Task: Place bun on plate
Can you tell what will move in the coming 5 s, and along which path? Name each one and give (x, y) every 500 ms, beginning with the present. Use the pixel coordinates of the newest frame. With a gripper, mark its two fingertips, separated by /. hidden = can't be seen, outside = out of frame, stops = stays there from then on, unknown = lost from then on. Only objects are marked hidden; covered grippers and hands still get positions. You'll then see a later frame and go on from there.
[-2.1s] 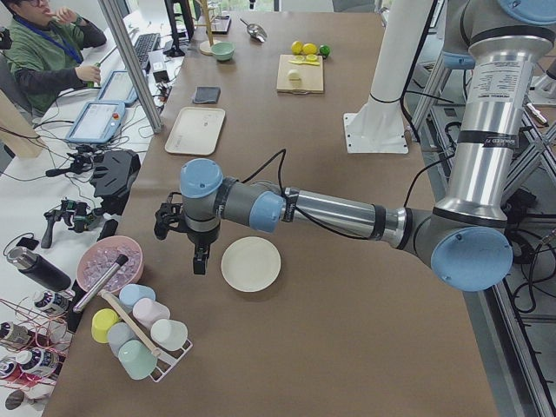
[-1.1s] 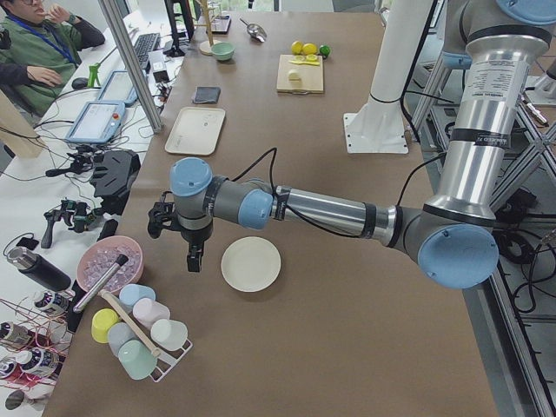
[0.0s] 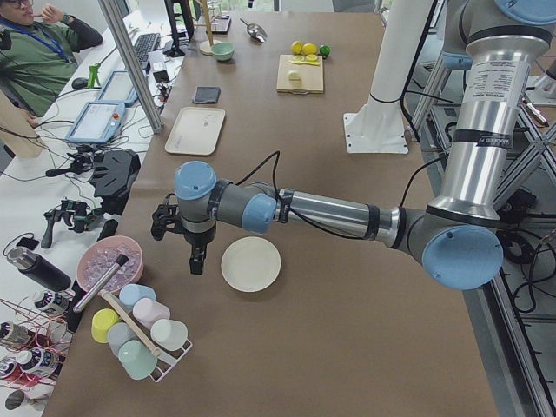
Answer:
round cream plate: (251, 264) (251, 264) (251, 264) (251, 264) (251, 264) (251, 263) (250, 253) (240, 220) (230, 188) (231, 156) (246, 128)
robot's left gripper: (200, 271)/(205, 242) (212, 267)/(220, 240) (225, 294)/(235, 270) (229, 295)/(240, 274) (235, 293)/(243, 276) (237, 293)/(245, 279) (240, 287)/(242, 284) (234, 268)/(235, 267) (218, 227)/(219, 226) (220, 173)/(220, 172) (246, 145)/(247, 144)

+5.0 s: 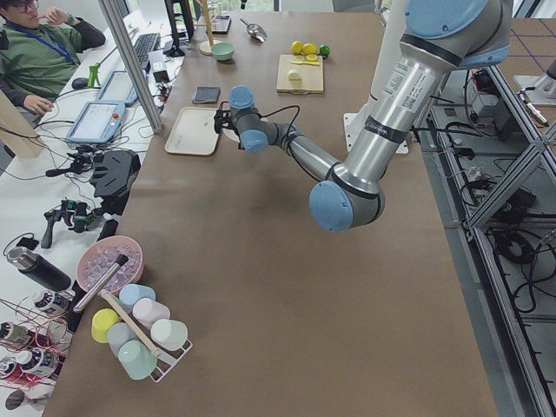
round cream plate: (243, 129) (271, 125) (274, 125) stops
robot's left gripper: (244, 147)/(244, 146) (270, 140)/(270, 139) (273, 142)/(274, 134) (254, 146)/(257, 127) (225, 168)/(231, 148) (212, 181)/(219, 161) (213, 183)/(220, 163) (212, 186)/(219, 165) (211, 189)/(217, 168) stops
robot's right gripper: (243, 12)/(243, 5) (243, 12)/(243, 5) (243, 12)/(243, 5) (243, 16)/(242, 9) (251, 40)/(251, 34) (271, 64)/(271, 57) (284, 75)/(284, 68) (289, 78)/(288, 69) (292, 79)/(291, 73) (293, 79)/(293, 77) (286, 78)/(286, 77)

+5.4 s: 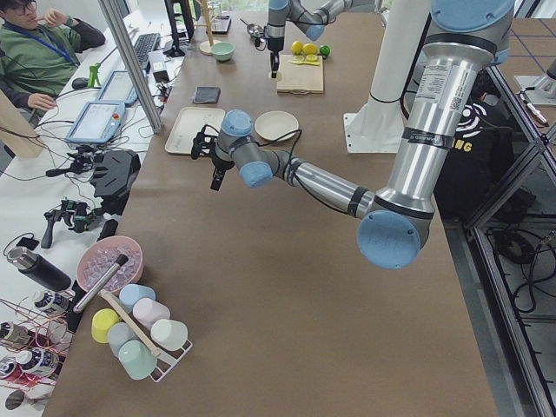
pale yellow bun: (275, 76) (270, 91) (266, 106) (271, 113) (272, 110) (271, 118) (270, 125) stops
robot's left gripper: (213, 188)/(220, 167) (217, 186)/(224, 165) (217, 187)/(223, 166) (217, 188)/(223, 167) (220, 187)/(226, 166) (220, 185)/(227, 164) (221, 185)/(227, 165) (208, 196)/(213, 174) (175, 238)/(181, 212) (167, 286)/(167, 255) (173, 299)/(172, 268)
robot's right gripper: (274, 79)/(273, 79) (264, 91)/(264, 91) (265, 110)/(265, 109) (270, 119)/(270, 118) (276, 118)/(271, 113) (280, 113)/(273, 107) (280, 111)/(273, 106) (254, 85)/(251, 79) (239, 57)/(237, 50) (236, 37)/(236, 29) (244, 29)/(243, 21)

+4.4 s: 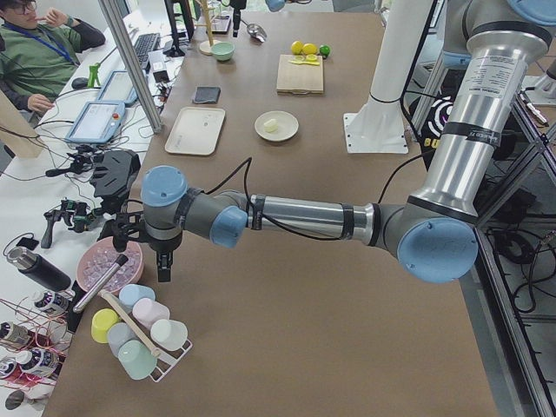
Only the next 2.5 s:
robot's left gripper: (165, 277)/(167, 246) (174, 300)/(172, 269) (172, 294)/(172, 263) (173, 291)/(176, 260) (171, 286)/(176, 256) (172, 286)/(175, 256)
robot's right gripper: (236, 40)/(236, 33) (242, 30)/(242, 22) (249, 25)/(248, 17) (252, 22)/(251, 14) stops

